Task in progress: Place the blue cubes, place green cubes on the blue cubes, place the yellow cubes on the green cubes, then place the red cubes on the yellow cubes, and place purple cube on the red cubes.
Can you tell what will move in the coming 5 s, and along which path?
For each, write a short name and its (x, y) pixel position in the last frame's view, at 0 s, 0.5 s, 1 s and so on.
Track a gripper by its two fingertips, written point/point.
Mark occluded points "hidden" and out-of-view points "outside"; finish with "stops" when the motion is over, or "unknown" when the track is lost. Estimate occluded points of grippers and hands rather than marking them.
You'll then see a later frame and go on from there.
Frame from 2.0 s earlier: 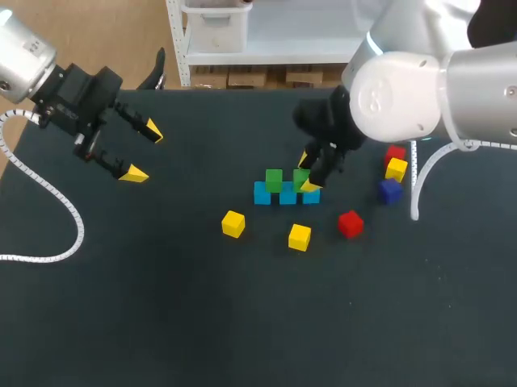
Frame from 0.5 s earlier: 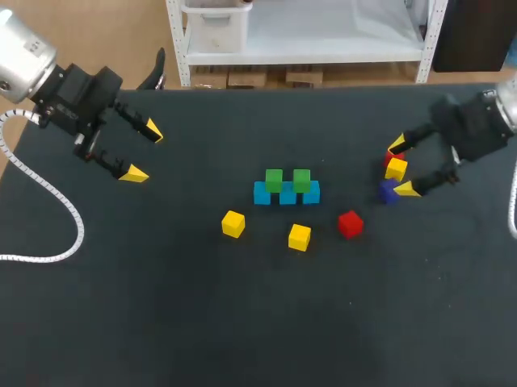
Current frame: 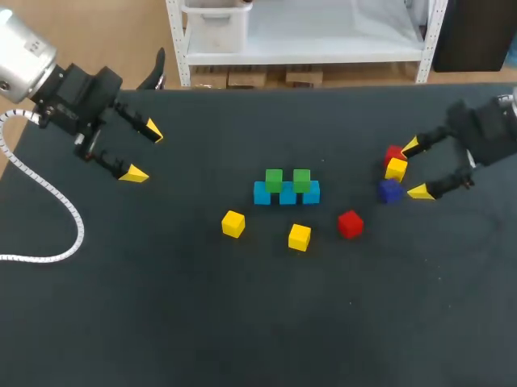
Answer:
yellow cube: (300, 237) (300, 237) (300, 237) (300, 237) (300, 237) (300, 237) (300, 237) (300, 237) (300, 234) (305, 221) (305, 199)
robot's right gripper: (411, 193)/(405, 156) (425, 190)/(413, 153) (407, 189)/(401, 153) (367, 225)/(370, 184) (331, 242)/(337, 198) (312, 250)/(321, 209) (304, 255)/(314, 216) (301, 254)/(310, 223) (301, 243)/(305, 229) (304, 237)/(307, 223) (317, 200)/(317, 186)

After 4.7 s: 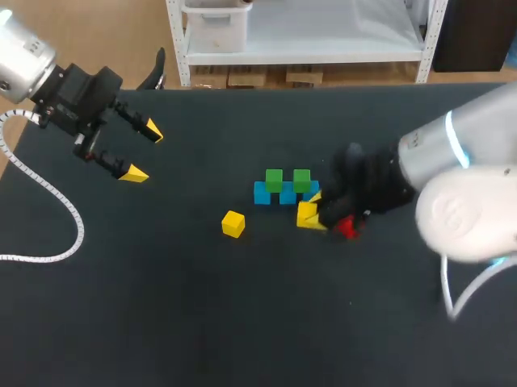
yellow cube: (307, 214) (303, 188) (300, 168) (295, 168) (289, 166) stops
robot's right gripper: (310, 221)/(312, 207) (315, 187)/(314, 173) (302, 171)/(301, 158) (298, 175)/(298, 162) (293, 173)/(293, 160) stops

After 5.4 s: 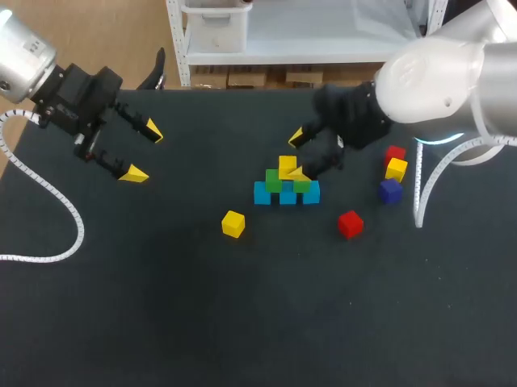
robot's right gripper: (293, 176)/(293, 146) (342, 174)/(330, 137) (406, 163)/(374, 130) (434, 162)/(393, 138) (437, 168)/(395, 147) (428, 168)/(386, 148) (423, 178)/(380, 158) (420, 177)/(377, 159) (419, 176)/(377, 160) (420, 176)/(381, 159) (419, 177)/(385, 162)

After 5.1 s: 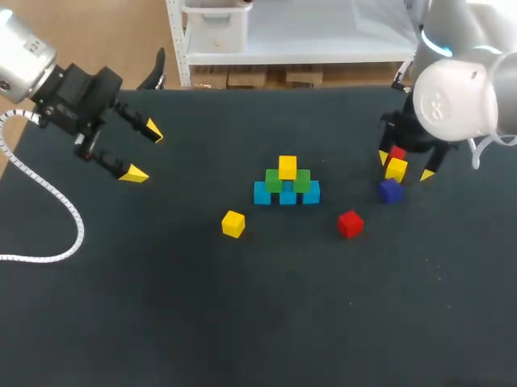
yellow cube: (396, 170) (396, 170) (399, 172) (391, 163) (386, 138) (359, 146) (347, 151) (332, 157) (319, 161) (314, 162) (310, 163)
robot's right gripper: (419, 176)/(386, 162) (418, 174)/(386, 160) (407, 169)/(393, 163) (400, 161)/(387, 153) (396, 139)/(387, 128) (368, 149)/(362, 137) (355, 154)/(352, 142) (339, 162)/(337, 149) (326, 165)/(325, 152) (322, 167)/(320, 154) (318, 167)/(316, 154)

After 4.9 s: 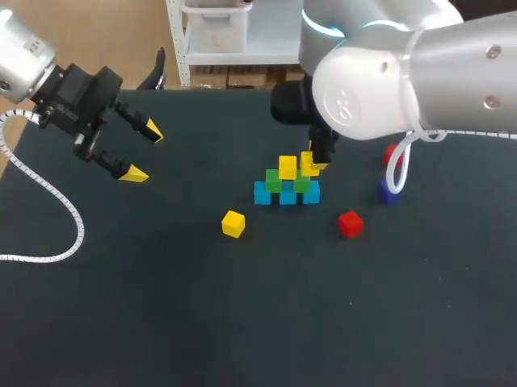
robot's right gripper: (318, 167)/(316, 154) (318, 166)/(317, 153) (316, 168)/(315, 156) (315, 169)/(314, 157) (314, 169)/(313, 157) (314, 169)/(313, 157) (314, 170)/(313, 157) (313, 170)/(312, 158) (313, 171)/(311, 155) (322, 171)/(320, 139) (331, 166)/(331, 161)

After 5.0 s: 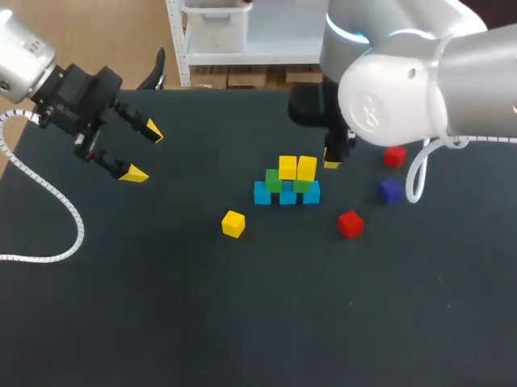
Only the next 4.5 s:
robot's left gripper: (159, 140)/(145, 177) (159, 140)/(145, 177) (159, 140)/(145, 177) (159, 140)/(145, 177) (159, 140)/(145, 177) (159, 140)/(145, 177) (159, 140)/(145, 177) (159, 140)/(145, 177) (159, 140)/(145, 177) (162, 150)/(144, 188)
robot's right gripper: (331, 166)/(331, 161) (325, 165)/(325, 165) (322, 164)/(322, 164) (321, 163)/(321, 163) (323, 161)/(323, 161) (346, 157)/(346, 156) (401, 174)/(397, 147) (446, 184)/(435, 145) (457, 178)/(443, 141) (455, 177)/(440, 141)

